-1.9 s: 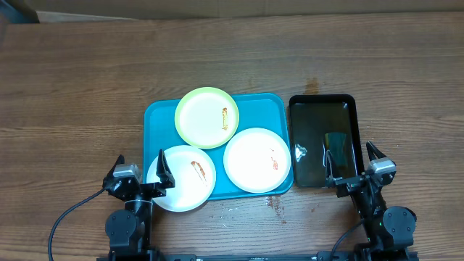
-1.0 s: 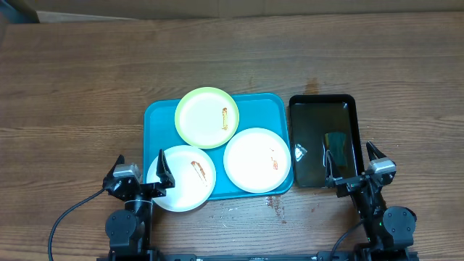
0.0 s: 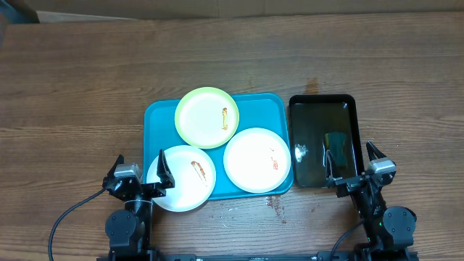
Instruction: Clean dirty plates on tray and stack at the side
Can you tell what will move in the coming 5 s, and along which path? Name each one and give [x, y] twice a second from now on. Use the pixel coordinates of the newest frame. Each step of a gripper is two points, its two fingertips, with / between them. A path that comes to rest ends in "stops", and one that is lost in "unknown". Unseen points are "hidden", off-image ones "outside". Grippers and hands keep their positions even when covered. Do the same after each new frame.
robot's left gripper: [124, 156]/[161, 151] [132, 151]/[172, 154] [155, 162]/[191, 164] [193, 161]/[214, 159] [219, 159]/[234, 159] [217, 157]/[237, 155] [218, 156]/[235, 155] [225, 154]/[234, 153] [219, 153]/[229, 152] [221, 156]/[232, 156] [224, 157]/[229, 157]
robot's right gripper: [328, 153]/[367, 144] [328, 153]/[367, 144] [328, 153]/[367, 144] [328, 153]/[367, 144] [327, 153]/[366, 144] [339, 160]/[378, 156] [330, 149]/[357, 152] [326, 152]/[357, 157] [319, 159]/[347, 166] [323, 151]/[351, 157] [326, 161]/[348, 166]

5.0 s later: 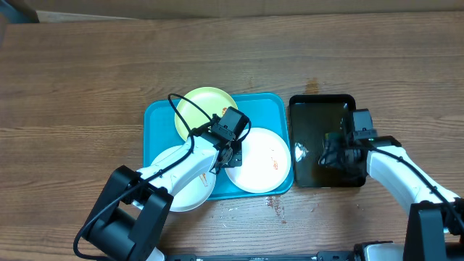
green and yellow sponge: [336, 149] [336, 150] [336, 152] [335, 154] [334, 155] [334, 148] [332, 148] [332, 154] [333, 154] [324, 152] [303, 152]
robot's right gripper: [326, 161]/[348, 166] [323, 160]/[352, 165] [323, 147]/[348, 151] [322, 151]/[343, 155] [333, 163]/[333, 163] [339, 149]/[339, 149] [331, 153]/[331, 153] [330, 160]/[331, 160] [330, 158]/[330, 158] [334, 163]/[334, 163] [295, 149]/[295, 149]

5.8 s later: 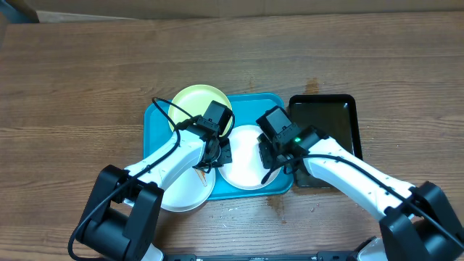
pale pink plate: [249, 157] [249, 157] [249, 157] [249, 157] [249, 157] [249, 157] [249, 157] [243, 158] [244, 142] [252, 114] [250, 97]
green and yellow sponge: [270, 153] [270, 154] [268, 154] [261, 155] [255, 153] [259, 146] [256, 153] [290, 143] [320, 140] [332, 149] [337, 155]
robot's left gripper: [218, 160]/[218, 160] [218, 160]/[218, 160] [218, 161]/[219, 161] [218, 161]/[219, 161] [218, 161]/[219, 161] [218, 161]/[219, 161] [218, 161]/[219, 161] [213, 165]/[213, 165] [202, 135]/[202, 135] [222, 113]/[222, 113] [232, 97]/[232, 97]
robot's right gripper: [274, 155]/[274, 155] [266, 155]/[284, 150] [273, 154]/[273, 154] [258, 156]/[258, 156] [255, 143]/[255, 143] [257, 150]/[258, 150] [255, 159]/[256, 159] [283, 134]/[283, 134] [332, 144]/[332, 144] [335, 156]/[335, 156] [335, 154]/[343, 155]

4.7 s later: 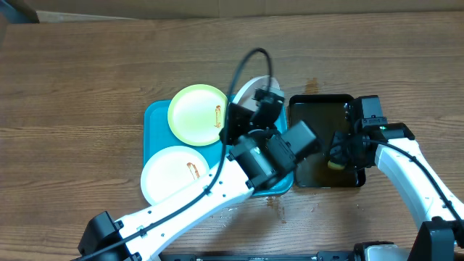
pale pink plate: [255, 103] [250, 95] [259, 95] [245, 94] [195, 90] [125, 94] [80, 120] [89, 128] stops
robot's left gripper: [232, 105]/[232, 105] [233, 95]/[233, 95] [237, 96]/[237, 96] [233, 94]/[233, 94] [204, 90]/[204, 90] [81, 107]/[81, 107] [57, 139]/[57, 139] [67, 137]/[80, 116] [141, 121]/[160, 113] [162, 128]/[182, 124] [162, 119]/[181, 116]
robot's right gripper: [338, 155]/[340, 155] [332, 154]/[346, 157] [333, 158]/[342, 160] [324, 150]/[354, 156] [322, 149]/[354, 156] stops

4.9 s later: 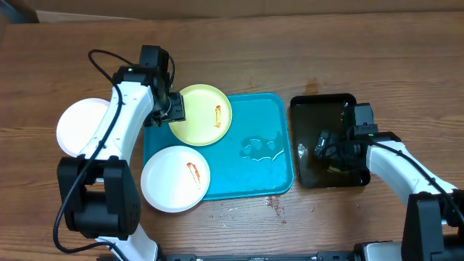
light green plate: [200, 115] [205, 117] [210, 119] [215, 121] [216, 121] [218, 124] [219, 126] [220, 125] [220, 126] [220, 124] [220, 117]
robot's left gripper: [161, 119]/[180, 116] [170, 122]/[180, 121] [183, 124]/[183, 124] [181, 115]/[189, 114] [189, 115]/[189, 115] [189, 125]/[192, 125] [189, 118]/[194, 117] [190, 117]/[193, 116] [189, 117]/[194, 116] [189, 117]/[190, 117] [186, 120]/[192, 119]
robot's right gripper: [320, 149]/[353, 157] [320, 149]/[353, 157] [322, 152]/[352, 159] [322, 154]/[352, 161] [323, 155]/[352, 161] [323, 155]/[352, 162] [337, 158]/[337, 159] [336, 165]/[338, 165] [323, 153]/[349, 159] [323, 153]/[349, 159] [336, 160]/[337, 160]

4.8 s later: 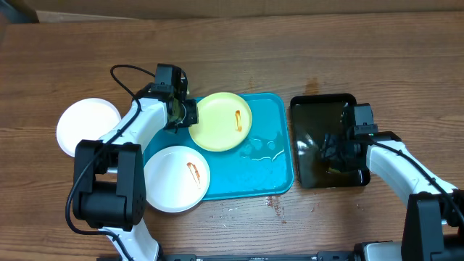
light green plate: [220, 122] [219, 120] [226, 124] stops
green and yellow sponge: [337, 156] [337, 154] [339, 153] [322, 147] [292, 137] [263, 126] [251, 122] [250, 123] stops
robot's left gripper: [190, 118]/[190, 118] [185, 123]/[192, 122] [196, 123]/[196, 123] [201, 123]/[201, 123] stops
robot's right gripper: [325, 153]/[346, 158] [340, 148]/[341, 148] [342, 155]/[343, 155] [345, 146]/[346, 146] [330, 126]/[330, 126] [252, 110]/[253, 109] [253, 117]/[253, 117] [252, 116]/[252, 116] [244, 121]/[259, 116] [254, 124]/[254, 124] [246, 125]/[246, 125]

